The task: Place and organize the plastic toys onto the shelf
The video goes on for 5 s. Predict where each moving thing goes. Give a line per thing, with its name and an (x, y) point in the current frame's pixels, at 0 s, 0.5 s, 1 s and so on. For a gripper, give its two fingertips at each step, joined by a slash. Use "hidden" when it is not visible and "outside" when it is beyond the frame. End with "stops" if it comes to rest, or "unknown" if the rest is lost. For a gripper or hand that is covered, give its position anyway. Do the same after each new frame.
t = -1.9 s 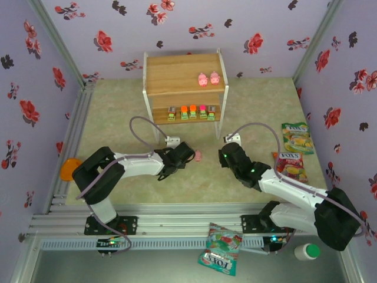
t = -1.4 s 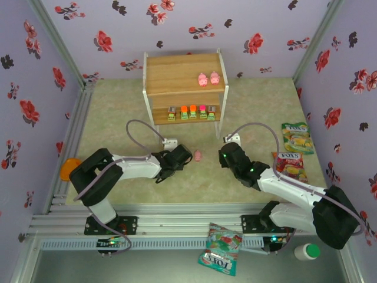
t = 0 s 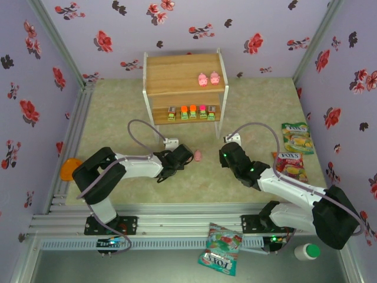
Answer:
robot's left gripper: (171, 158)/(177, 157) (170, 152)/(176, 152) (170, 137)/(177, 138) (173, 118)/(181, 119) (184, 101)/(192, 101) (186, 87)/(195, 88) (184, 81)/(192, 82) (185, 78)/(193, 78) (186, 78)/(194, 78) (187, 79)/(197, 79) (186, 79)/(198, 79)

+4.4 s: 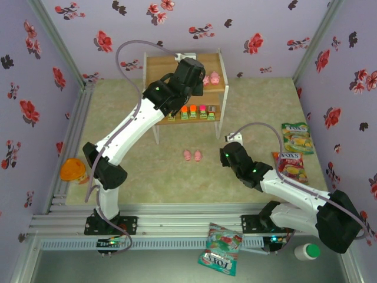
robot's left gripper: (188, 79)/(196, 78) (186, 79)/(198, 79) (185, 79)/(198, 79) (186, 78)/(198, 78) (187, 80)/(200, 80) (189, 81)/(201, 80) (181, 85)/(194, 84) (170, 109)/(183, 111) (161, 134)/(173, 136) (154, 140)/(165, 141) (152, 142)/(163, 143)
robot's right gripper: (225, 149)/(231, 148) (225, 149)/(231, 148) (224, 149)/(231, 149) (224, 149)/(231, 149) (224, 149)/(231, 149) (224, 149)/(231, 149) (223, 150)/(232, 148) (208, 152)/(220, 150) (198, 157)/(210, 156) (194, 159)/(206, 159) (194, 159)/(205, 159)

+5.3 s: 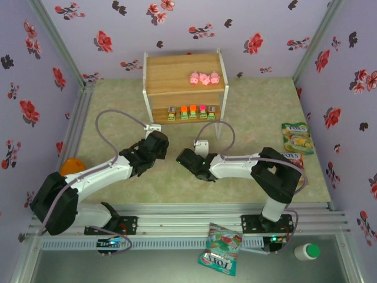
robot's right gripper: (196, 159)/(206, 159) (196, 160)/(205, 160) (197, 157)/(207, 158) (194, 155)/(204, 155) (194, 152)/(203, 153) (195, 153)/(203, 153) (195, 153)/(203, 153) (196, 154)/(203, 154) (198, 154)/(202, 154) (199, 150)/(203, 150) (195, 139)/(200, 139)

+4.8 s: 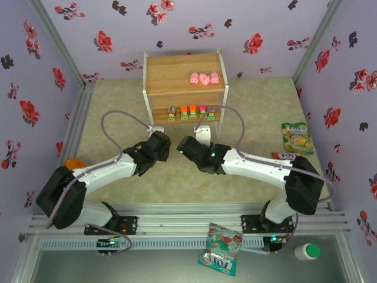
robot's left gripper: (154, 145)/(165, 146) (157, 145)/(168, 146) (159, 146)/(170, 148) (163, 147)/(173, 149) stops
robot's right gripper: (199, 146)/(203, 145) (192, 127)/(197, 127) (183, 104)/(188, 103) (182, 85)/(187, 85) (180, 81)/(186, 81) (181, 82)/(187, 81) (180, 82)/(187, 81) (180, 81)/(188, 80) (180, 82)/(187, 80) (178, 83)/(186, 81) (176, 83)/(186, 81)

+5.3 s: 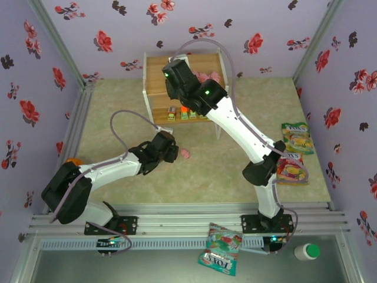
robot's left gripper: (164, 147)/(174, 149) (164, 147)/(175, 149) (164, 147)/(175, 149) (164, 145)/(174, 147) (165, 146)/(176, 148) (174, 148)/(185, 149) (178, 150)/(188, 149) (180, 154)/(190, 152) (181, 155)/(193, 152) stops
robot's right gripper: (173, 84)/(184, 81) (183, 87)/(196, 85) (200, 101)/(213, 98) (211, 122)/(225, 119) (214, 139)/(229, 136) (218, 147)/(233, 144) (226, 149)/(240, 148) (225, 149)/(239, 149) stops

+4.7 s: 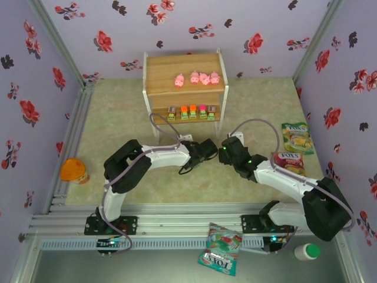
robot's left gripper: (182, 157)/(193, 154) (182, 156)/(191, 154) (182, 155)/(189, 153) (183, 155)/(188, 154) (181, 154)/(186, 153) (174, 147)/(180, 147) (170, 133)/(176, 134) (161, 112)/(168, 113) (158, 94)/(166, 95) (159, 86)/(167, 86) (160, 82)/(168, 82)

